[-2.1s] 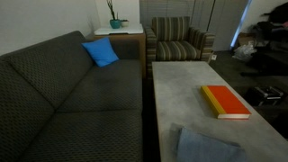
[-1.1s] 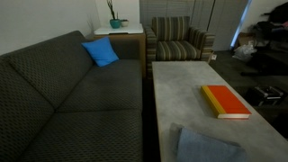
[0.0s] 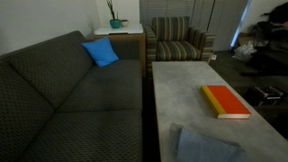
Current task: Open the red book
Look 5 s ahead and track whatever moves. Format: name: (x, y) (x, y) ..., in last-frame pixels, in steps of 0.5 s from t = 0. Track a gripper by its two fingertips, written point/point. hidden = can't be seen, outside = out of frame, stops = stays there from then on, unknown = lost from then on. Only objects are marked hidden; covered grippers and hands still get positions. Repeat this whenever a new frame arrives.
gripper: outside outside outside outside outside outside outside outside/(281, 50) (286, 50)/(278, 47) (277, 61)/(271, 63) (273, 79)/(263, 81)

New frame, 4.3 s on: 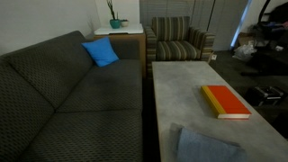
gripper: (279, 57)/(273, 57) (274, 73)/(265, 75) (271, 81)/(261, 82) (271, 80)/(261, 82) (268, 73)/(259, 77) (268, 77)/(260, 83) (263, 88)/(256, 94) (264, 93)/(256, 98) (262, 104)/(254, 109) (268, 111)/(256, 115) (267, 115)/(260, 117)

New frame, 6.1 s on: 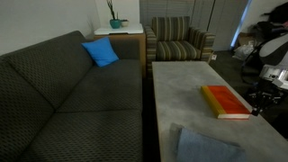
gripper: (254, 115)/(254, 115) (256, 115)/(256, 115) (258, 115)/(258, 115) (256, 114)/(256, 114) (256, 114)/(256, 114) (256, 114)/(255, 114) (257, 115)/(257, 115) (259, 121)/(259, 121) (257, 120)/(256, 120) (260, 123)/(259, 123) (257, 117)/(256, 117)

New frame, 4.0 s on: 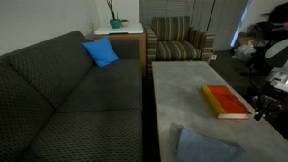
red book with yellow spine: (225, 102) (225, 102) (225, 102) (225, 102) (224, 102) (224, 102) (224, 101) (222, 99) (221, 97) (218, 96) (217, 96)
gripper: (257, 120)/(256, 120) (260, 123)/(259, 123) (257, 117)/(256, 117) (253, 114)/(253, 114) (249, 113)/(249, 113) (247, 110)/(247, 109) (243, 106)/(243, 106) (237, 98)/(237, 98) (232, 91)/(232, 91) (224, 88)/(224, 88) (220, 86)/(219, 86)

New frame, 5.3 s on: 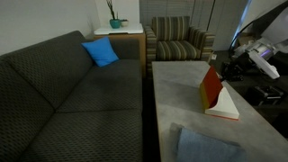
gripper: (218, 84)/(217, 83) (212, 83)/(212, 82) (207, 83)/(207, 83) (206, 88)/(206, 88) (202, 92)/(202, 92) (199, 96)/(199, 96) (200, 103)/(200, 103) (203, 103)/(202, 103) (210, 102)/(210, 102) (206, 95)/(206, 95) (197, 87)/(197, 87)

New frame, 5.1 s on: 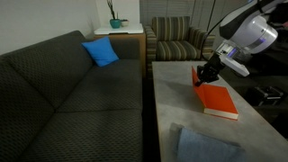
gripper: (197, 86)/(197, 86) (195, 87)/(194, 87) (193, 92)/(193, 92) (194, 94)/(194, 94) (194, 93)/(194, 93) (195, 91)/(195, 91) (193, 92)/(193, 92) (194, 98)/(194, 98) (193, 101)/(193, 101) (186, 108)/(186, 107) (183, 107)/(183, 107)

